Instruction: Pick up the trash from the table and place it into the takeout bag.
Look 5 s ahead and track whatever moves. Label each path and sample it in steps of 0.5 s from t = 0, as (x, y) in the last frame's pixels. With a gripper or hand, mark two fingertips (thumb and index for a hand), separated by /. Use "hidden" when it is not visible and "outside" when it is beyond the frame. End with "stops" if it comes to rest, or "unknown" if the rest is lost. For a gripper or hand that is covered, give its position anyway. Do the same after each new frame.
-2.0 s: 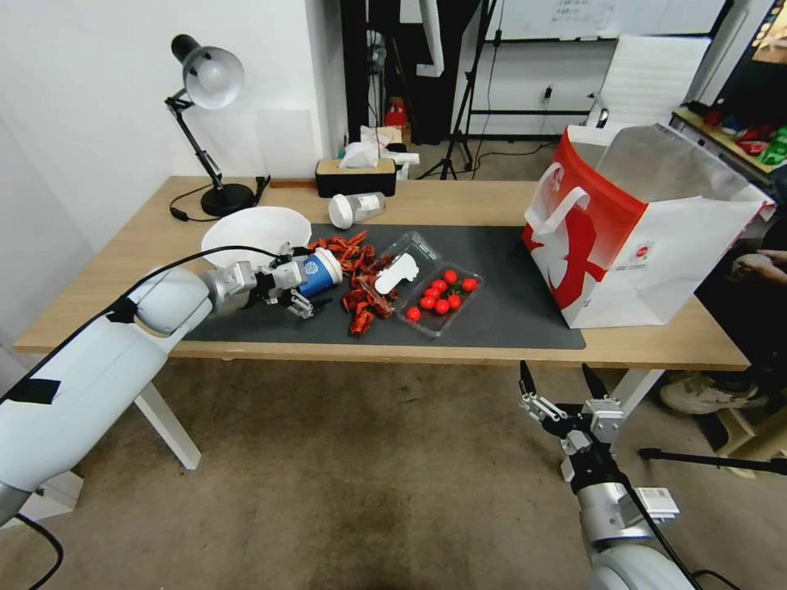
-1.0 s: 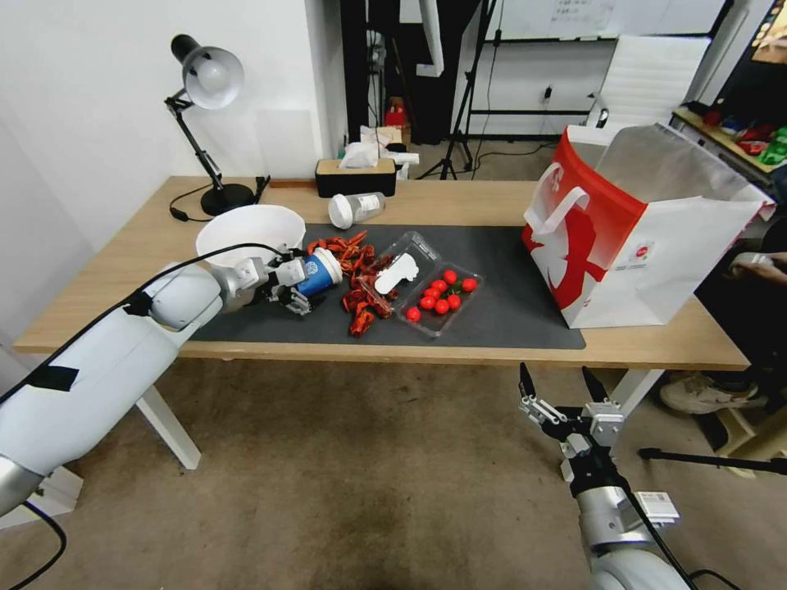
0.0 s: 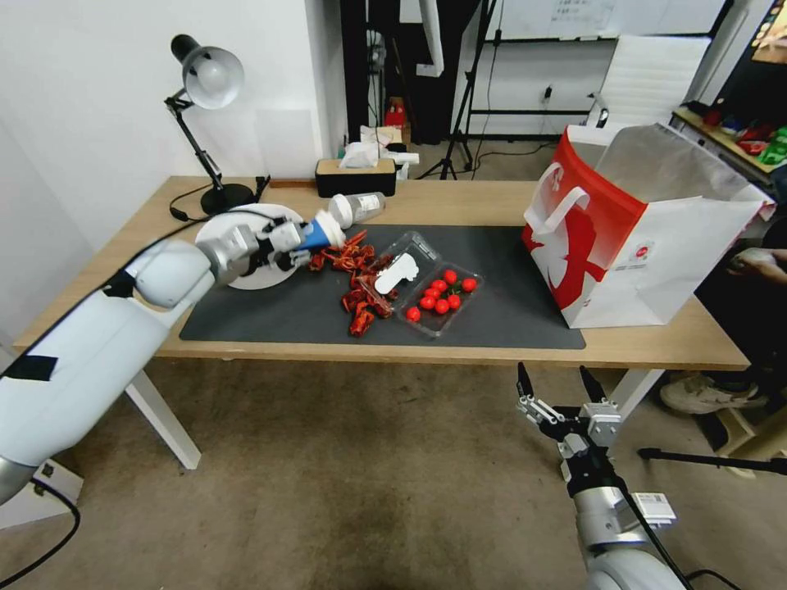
blue paper cup with white lid: (317, 234) (442, 178) (567, 123) (634, 130) (652, 150) hidden hidden hidden hidden hidden hidden
human hand: (740, 254)/(730, 268) (747, 249)/(735, 270) (754, 244)/(739, 271) (763, 247)/(740, 268) (758, 248)/(740, 271) (757, 241)/(743, 273) (764, 238)/(745, 266) (762, 251)/(745, 270) (759, 249)/(743, 268) stops
robot's left gripper: (315, 231)/(324, 248) (380, 147)/(394, 161) (576, 102)/(595, 109) (651, 123)/(672, 130) (639, 149)/(657, 158) (631, 137)/(678, 159) (523, 155)/(566, 185) (402, 225)/(440, 257) (278, 282)/(326, 301) (191, 351)/(249, 357) (195, 361)/(252, 365)
robot's right gripper: (583, 366)/(523, 363) (587, 364)/(526, 360) (597, 369)/(535, 363) (607, 371)/(542, 365) (606, 374)/(542, 367) (606, 373)/(541, 366) (605, 373)/(541, 366) (598, 371)/(534, 366) (597, 370)/(532, 364) (593, 371)/(529, 366) (591, 372)/(527, 367)

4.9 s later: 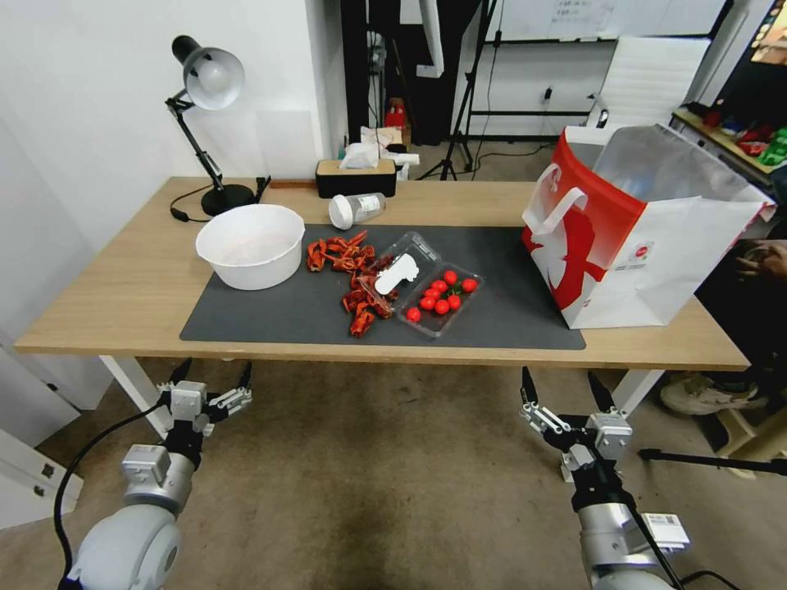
clear plastic cup with white lid: (357, 209) (357, 209) (357, 209) (357, 209) (357, 209) (357, 209) (358, 208) (359, 206) (362, 206) (362, 206) (385, 175)
human hand: (753, 247)/(740, 265) (762, 238)/(743, 263) (755, 246)/(733, 258) (765, 232)/(740, 268) (753, 252)/(736, 261) stops
robot's left gripper: (193, 360)/(250, 364) (193, 352)/(250, 356) (203, 299)/(260, 310) (270, 168)/(316, 192) (329, 162)/(361, 189) (344, 178)/(370, 207) (325, 191)/(353, 216) (332, 200)/(360, 224) (333, 200)/(362, 223) (331, 200)/(360, 222) (337, 203)/(360, 220)
robot's right gripper: (591, 372)/(527, 367) (583, 373)/(521, 370) (565, 379)/(507, 379) (575, 380)/(516, 380) (590, 382)/(528, 381) stops

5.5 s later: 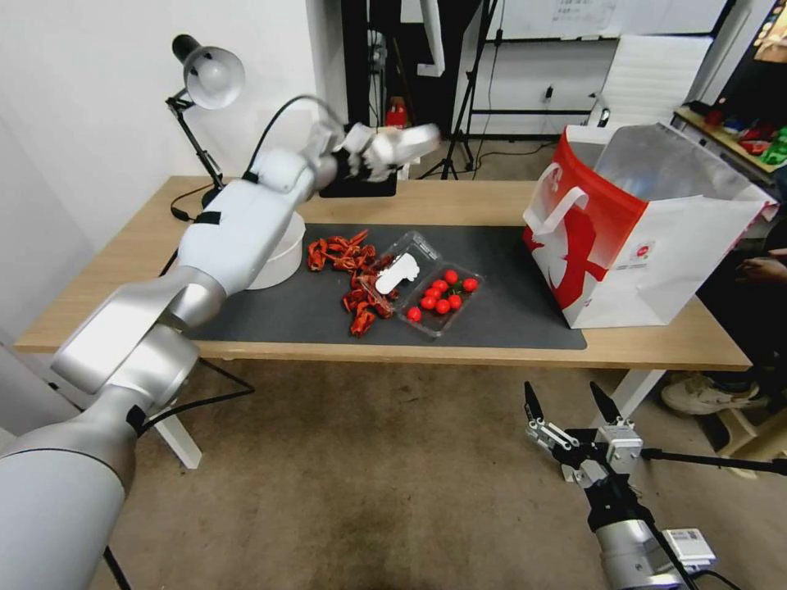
clear plastic cup with white lid: (408, 144) (574, 63) (631, 117) (627, 130) (655, 119) hidden hidden hidden hidden hidden hidden
human hand: (755, 258)/(740, 267) (754, 257)/(739, 265) (753, 256)/(738, 264) (753, 256)/(738, 264) (762, 241)/(735, 262) stops
robot's left gripper: (373, 141)/(398, 161) (545, 54)/(574, 87) (579, 101)/(600, 141) (575, 113)/(595, 154) (603, 97)/(624, 141) (610, 102)/(633, 161) (554, 100)/(582, 156) (397, 162)/(437, 204) (281, 256)/(335, 281) (225, 348)/(285, 357) (227, 354)/(287, 360)
robot's right gripper: (593, 382)/(529, 382) (596, 383)/(532, 382) (601, 386)/(536, 383) (601, 386)/(536, 384) (607, 383)/(540, 380) (611, 383)/(544, 380) (609, 383)/(542, 380) (602, 381)/(536, 378) (593, 386)/(527, 383) (574, 392)/(510, 389) (563, 384)/(503, 392)

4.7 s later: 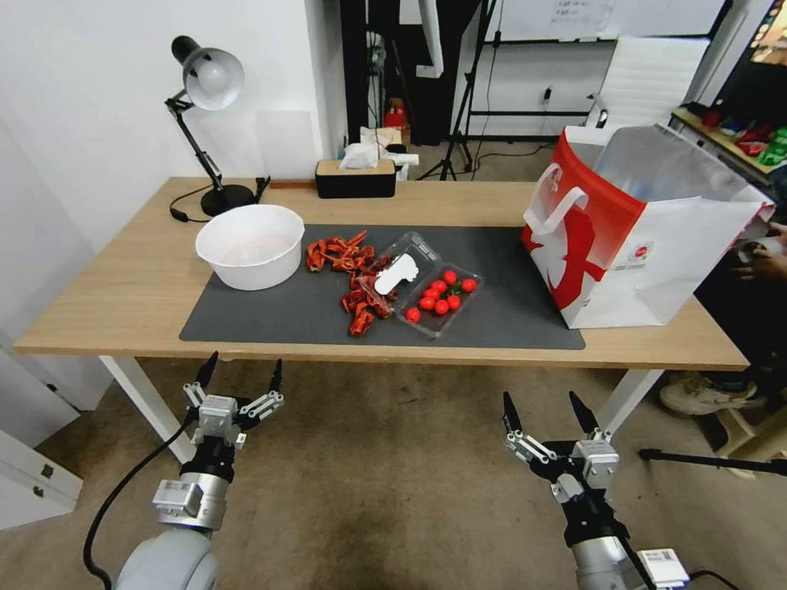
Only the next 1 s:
robot's left gripper: (219, 353)/(280, 360) (232, 361)/(291, 368) (238, 370)/(296, 375)

